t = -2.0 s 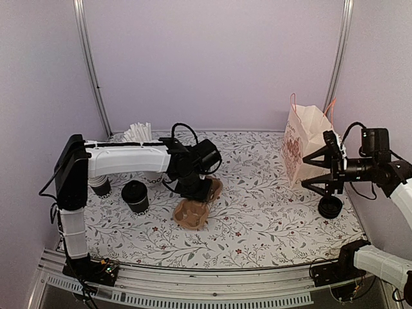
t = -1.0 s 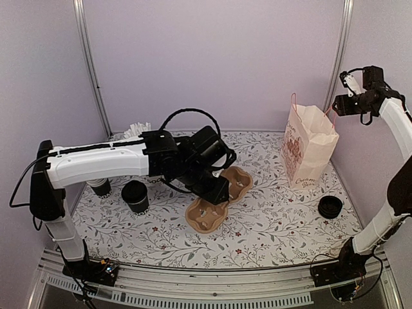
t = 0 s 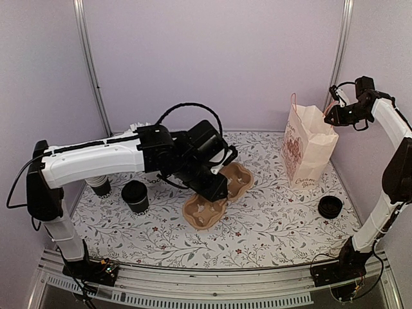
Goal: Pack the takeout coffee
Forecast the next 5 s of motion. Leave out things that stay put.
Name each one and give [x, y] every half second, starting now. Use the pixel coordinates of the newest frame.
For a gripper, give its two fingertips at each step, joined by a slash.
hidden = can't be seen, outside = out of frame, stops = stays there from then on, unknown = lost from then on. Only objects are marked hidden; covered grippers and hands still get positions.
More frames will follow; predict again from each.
brown cardboard cup carrier: [218, 196] [212, 164] [209, 135] [223, 111] [249, 123] [263, 138] [262, 141] [262, 139] [262, 125] [269, 136] [263, 157]
white paper bag with orange handles: [308, 148] [302, 150] [271, 165] [256, 200] [254, 208] [249, 208] [250, 206] stops
robot's left gripper: [218, 191]/[226, 196] [211, 160]/[219, 165] [208, 126]/[216, 131] [221, 100]/[227, 106] [252, 119]/[255, 128] [264, 136]/[265, 145] [262, 139]/[262, 146] [263, 150]/[264, 156] [261, 131]/[262, 137] [270, 131]/[271, 136] [271, 158]/[272, 163]
robot's right gripper: [325, 120]/[328, 120] [323, 121]/[323, 121] [285, 133]/[285, 133] [266, 160]/[266, 160] [260, 168]/[260, 168] [258, 166]/[256, 161] [287, 152]/[284, 140] [311, 161]/[312, 155] [304, 173]/[305, 165] [303, 180]/[304, 171] [302, 179]/[304, 170]

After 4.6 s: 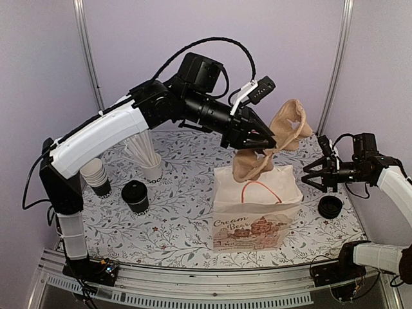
brown cardboard cup carrier: [272, 141] [260, 163] [250, 184] [242, 197] [232, 203] hidden hidden hidden hidden hidden hidden
white paper bag with orange handles: [254, 209] [252, 208] [249, 209] [243, 212] [233, 213] [226, 213] [226, 212] [227, 211] [228, 212] [236, 213] [237, 213]
robot's left gripper: [273, 139]/[274, 144] [265, 165]/[267, 170] [252, 183]/[255, 188] [243, 203]/[245, 207] [236, 209]/[239, 214] [230, 217]/[232, 222] [227, 229]/[229, 233] [226, 237]/[228, 241] [227, 237]/[233, 247] [236, 219]/[245, 232] [248, 175]/[260, 190]

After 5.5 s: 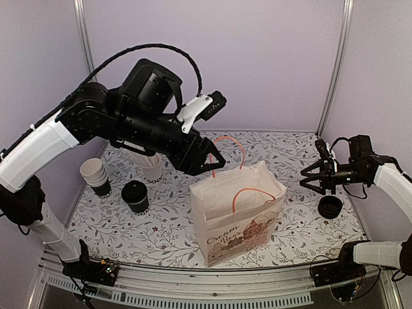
white paper bag with orange handles: [237, 213] [237, 213] [235, 200] [234, 183] [247, 207] [251, 215] [234, 184] [219, 158] stops
robot's left gripper: [210, 152]/[224, 164] [201, 174]/[211, 180] [213, 169]/[213, 169] [225, 178]/[225, 178] [238, 212]/[238, 212] [238, 213]/[238, 213] [207, 149]/[215, 157] [190, 122]/[204, 134] [144, 135]/[170, 142] [118, 183]/[145, 188] [118, 184]/[140, 185]

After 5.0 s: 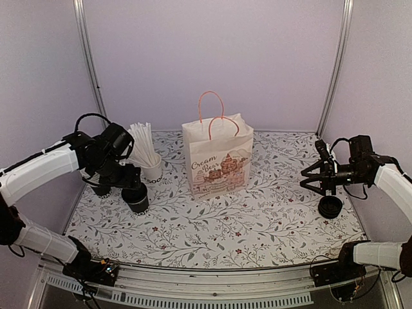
black lidded coffee cup: [135, 196] [135, 197] [135, 197] [135, 197] [144, 198] [196, 203] [231, 212] [256, 221] stops
robot's left gripper: [118, 184]/[140, 185] [125, 185]/[146, 186] [122, 181]/[146, 181] [123, 186]/[145, 187] [127, 189]/[145, 191] [176, 186]/[196, 194] [247, 196]/[264, 209] [251, 205]/[266, 218] [250, 205]/[268, 221] [234, 173]/[256, 194] [183, 168]/[210, 185]
robot's right gripper: [301, 184]/[302, 174] [301, 184]/[302, 174] [301, 184]/[302, 174] [301, 184]/[302, 174] [301, 184]/[302, 174] [301, 184]/[302, 174] [301, 183]/[303, 174] [300, 183]/[302, 175] [300, 183]/[302, 175] [293, 182]/[293, 170] [273, 209]/[266, 187]

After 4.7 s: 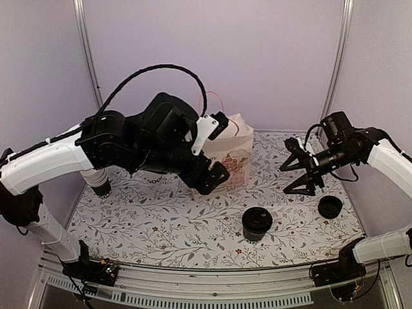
black lidded coffee cup: [257, 224] [257, 224] [257, 224] [257, 224] [257, 224] [257, 224] [258, 225] [264, 215] [283, 180] [289, 156] [285, 126]
robot's left gripper: [203, 156]/[229, 178] [168, 163]/[197, 173] [162, 163]/[189, 168] [166, 167]/[192, 172] [168, 169]/[193, 174] [168, 169]/[194, 174] [169, 169]/[194, 174] [164, 122]/[188, 122] [186, 115]/[197, 116] [193, 113]/[200, 115] [199, 124]/[199, 124]
robot's right gripper: [285, 191]/[281, 170] [267, 221]/[259, 200] [263, 229]/[254, 208] [261, 229]/[253, 207] [260, 225]/[252, 202] [261, 228]/[254, 206] [262, 230]/[255, 210] [268, 222]/[262, 201] [289, 187]/[288, 166] [297, 160]/[299, 140] [295, 135]/[299, 114]

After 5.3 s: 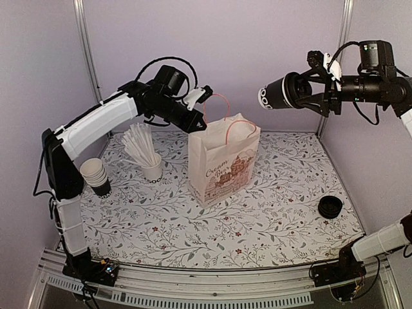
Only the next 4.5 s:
brown cardboard cup carrier: hidden hidden hidden hidden hidden hidden [245, 213] [248, 214] [250, 216] [252, 220]
white paper bag with orange handles: [223, 160] [232, 178] [239, 192] [238, 193] [240, 195] [243, 200] [247, 205] [252, 214] [254, 218] [256, 221]
black lidded coffee cup: [284, 92] [281, 102] [277, 116] [265, 144] [256, 164] [262, 183] [268, 201] [273, 202] [273, 206] [274, 210]
robot's left gripper: [205, 128]/[205, 128] [219, 146]/[219, 146] [217, 156]/[225, 164] [182, 118]/[196, 127] [163, 126]/[177, 133] [173, 137]/[186, 143] [204, 160]/[216, 164] [225, 178]/[234, 181] [231, 178]/[240, 181] [234, 179]/[242, 182]
robot's right gripper: [297, 101]/[301, 78] [294, 98]/[293, 71] [302, 129]/[298, 97] [282, 149]/[277, 123] [257, 169]/[251, 148] [264, 197]/[256, 174] [280, 210]/[269, 185] [285, 213]/[276, 189] [285, 212]/[276, 189] [284, 221]/[273, 202]

